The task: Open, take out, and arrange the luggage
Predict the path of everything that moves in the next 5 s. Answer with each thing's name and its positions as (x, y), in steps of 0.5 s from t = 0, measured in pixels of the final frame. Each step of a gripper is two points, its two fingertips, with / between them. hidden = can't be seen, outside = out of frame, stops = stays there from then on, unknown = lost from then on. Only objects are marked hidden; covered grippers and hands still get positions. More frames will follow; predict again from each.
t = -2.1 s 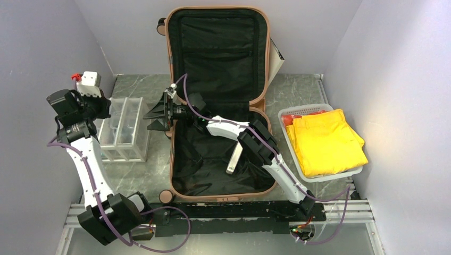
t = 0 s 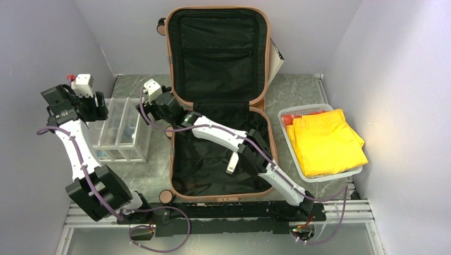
robot's left gripper: (90, 111)/(107, 111) (84, 110)/(101, 109) (82, 109)/(101, 109) (82, 112)/(100, 111) (74, 114)/(94, 112) (80, 118)/(99, 117) (96, 123)/(106, 122) (99, 124)/(106, 122) (104, 123)/(106, 122) (88, 105)/(91, 104) (92, 106)/(92, 106)
robot's right gripper: (143, 113)/(158, 100) (158, 120)/(172, 109) (139, 123)/(155, 113) (134, 114)/(150, 104) (134, 119)/(150, 108) (148, 115)/(163, 105) (149, 115)/(164, 104) (149, 116)/(164, 104) (151, 115)/(166, 104) (151, 121)/(164, 108) (142, 128)/(151, 118)

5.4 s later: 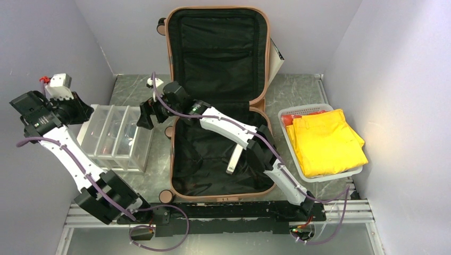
white plastic drawer organizer: (116, 138) (117, 137) (124, 133) (133, 132) (133, 132) (132, 131) (129, 133) (126, 136) stops
robot's left gripper: (91, 109)/(93, 108) (87, 114)/(92, 113) (82, 115)/(95, 114) (96, 128)/(108, 125) (104, 132)/(114, 129) (106, 128)/(112, 126) (106, 119)/(110, 117) (103, 102)/(103, 102) (106, 109)/(109, 108) (89, 135)/(101, 134) (93, 142)/(102, 145)
robot's right gripper: (137, 125)/(150, 114) (128, 141)/(141, 133) (142, 125)/(143, 125) (157, 113)/(158, 112) (157, 113)/(158, 112) (159, 112)/(159, 112) (163, 110)/(163, 110) (153, 119)/(153, 119) (149, 121)/(152, 119) stops

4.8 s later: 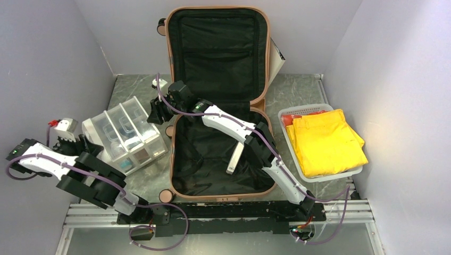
white plastic drawer organizer: (125, 137) (125, 137) (126, 137) (129, 137) (130, 137) (119, 132) (120, 126) (122, 121) (124, 117) (124, 114) (123, 111)
robot's left gripper: (92, 144)/(102, 146) (88, 142)/(95, 145) (89, 147)/(96, 151) (100, 147)/(106, 152) (108, 147)/(108, 147) (99, 129)/(99, 129) (105, 112)/(105, 112) (110, 104)/(111, 104) (110, 102)/(110, 102) (111, 100)/(111, 100) (113, 94)/(113, 94)
robot's right gripper: (148, 121)/(153, 116) (148, 121)/(153, 116) (148, 122)/(153, 117) (149, 122)/(154, 117) (150, 121)/(156, 115) (159, 120)/(166, 114) (156, 123)/(162, 117) (161, 115)/(168, 109) (163, 108)/(169, 105) (161, 116)/(167, 113) (150, 120)/(156, 112)

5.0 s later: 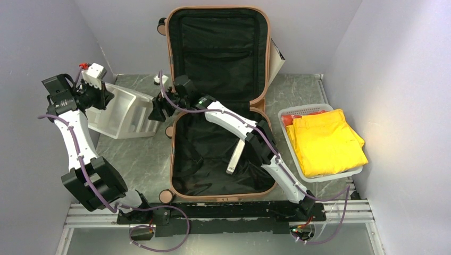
white plastic drawer organizer: (123, 111) (126, 110) (131, 108) (129, 116) (121, 124) (118, 123) (114, 122) (115, 121) (117, 121) (118, 120) (123, 116)
robot's left gripper: (113, 94)/(113, 94) (116, 92)/(116, 92) (121, 89)/(121, 89) (127, 90)/(127, 90) (113, 73)/(127, 81) (58, 56)/(91, 62) (58, 121)/(82, 120) (74, 139)/(83, 139) (74, 136)/(93, 136) (76, 125)/(97, 126) (69, 113)/(96, 117)
robot's right gripper: (149, 118)/(155, 109) (152, 93)/(160, 85) (149, 99)/(153, 96) (150, 117)/(151, 115) (142, 141)/(144, 139) (155, 121)/(160, 111) (150, 105)/(159, 93) (132, 116)/(139, 101) (128, 125)/(135, 109) (127, 131)/(133, 115) (129, 124)/(131, 119)

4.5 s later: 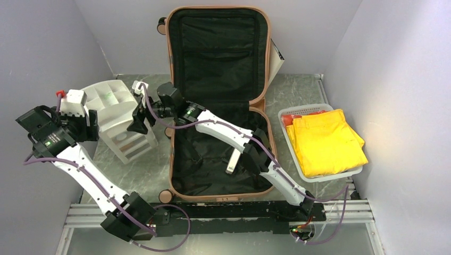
white plastic drawer organizer: (118, 120) (123, 116) stops
slim white box: (236, 156) (236, 156) (236, 156) (236, 156) (236, 156) (236, 156) (239, 155) (246, 153) (248, 152) (245, 154) (244, 154)
robot's left gripper: (76, 125)/(98, 127) (67, 110)/(95, 114) (70, 98)/(99, 103) (85, 82)/(111, 89) (114, 83)/(136, 89) (118, 86)/(140, 92) (119, 87)/(141, 93) (120, 88)/(142, 95) (129, 95)/(150, 103) (136, 98)/(154, 106) (141, 96)/(155, 102)
robot's right gripper: (127, 130)/(133, 115) (128, 125)/(131, 119) (141, 130)/(147, 109) (180, 156)/(181, 136) (156, 150)/(156, 131) (169, 137)/(171, 125) (175, 135)/(176, 123) (185, 129)/(188, 118) (190, 128)/(192, 120) (236, 132)/(241, 126) (228, 124)/(233, 116)

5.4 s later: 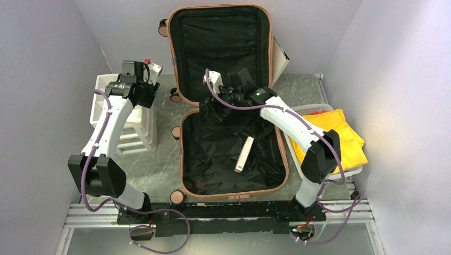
white plastic drawer organizer: (124, 114) (120, 110) (115, 115) (120, 122) (113, 123) (109, 123) (107, 122) (105, 122) stops
robot's left gripper: (139, 98)/(150, 102) (139, 100)/(140, 100) (131, 104)/(131, 105) (128, 110)/(129, 110) (120, 109)/(120, 109) (116, 108)/(116, 109) (114, 108)/(115, 108) (111, 107)/(112, 107) (109, 106)/(109, 106) (105, 105)/(106, 105) (102, 107)/(103, 107)
robot's right gripper: (206, 117)/(212, 106) (175, 119)/(181, 111) (154, 134)/(160, 129) (148, 141)/(154, 135) (145, 141)/(152, 140) (144, 140)/(152, 141) (138, 129)/(144, 132) (137, 129)/(145, 133) (134, 130)/(141, 135) (133, 127)/(138, 134) (137, 126)/(141, 132)

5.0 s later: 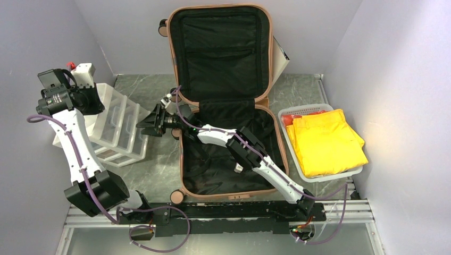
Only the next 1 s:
robot's left gripper: (102, 107)/(103, 107) (92, 99)/(92, 99) (91, 102)/(91, 102)

